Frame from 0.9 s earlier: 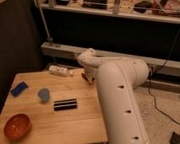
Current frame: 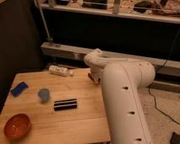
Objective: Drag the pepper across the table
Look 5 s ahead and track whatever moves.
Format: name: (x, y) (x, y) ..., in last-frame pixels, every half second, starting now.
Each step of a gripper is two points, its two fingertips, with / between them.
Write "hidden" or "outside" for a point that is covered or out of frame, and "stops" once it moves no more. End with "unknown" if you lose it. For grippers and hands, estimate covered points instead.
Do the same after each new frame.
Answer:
dark red pepper: (92, 78) (96, 78) (99, 78) (102, 78) (105, 78) (109, 78) (112, 79) (115, 89) hidden hidden hidden
robot's right gripper: (96, 82)/(100, 80) (99, 83)/(103, 80) (102, 83)/(107, 81) (105, 83)/(111, 81) (107, 83)/(112, 81) (110, 83)/(115, 82) (112, 84)/(119, 82) (110, 87)/(126, 83) stops

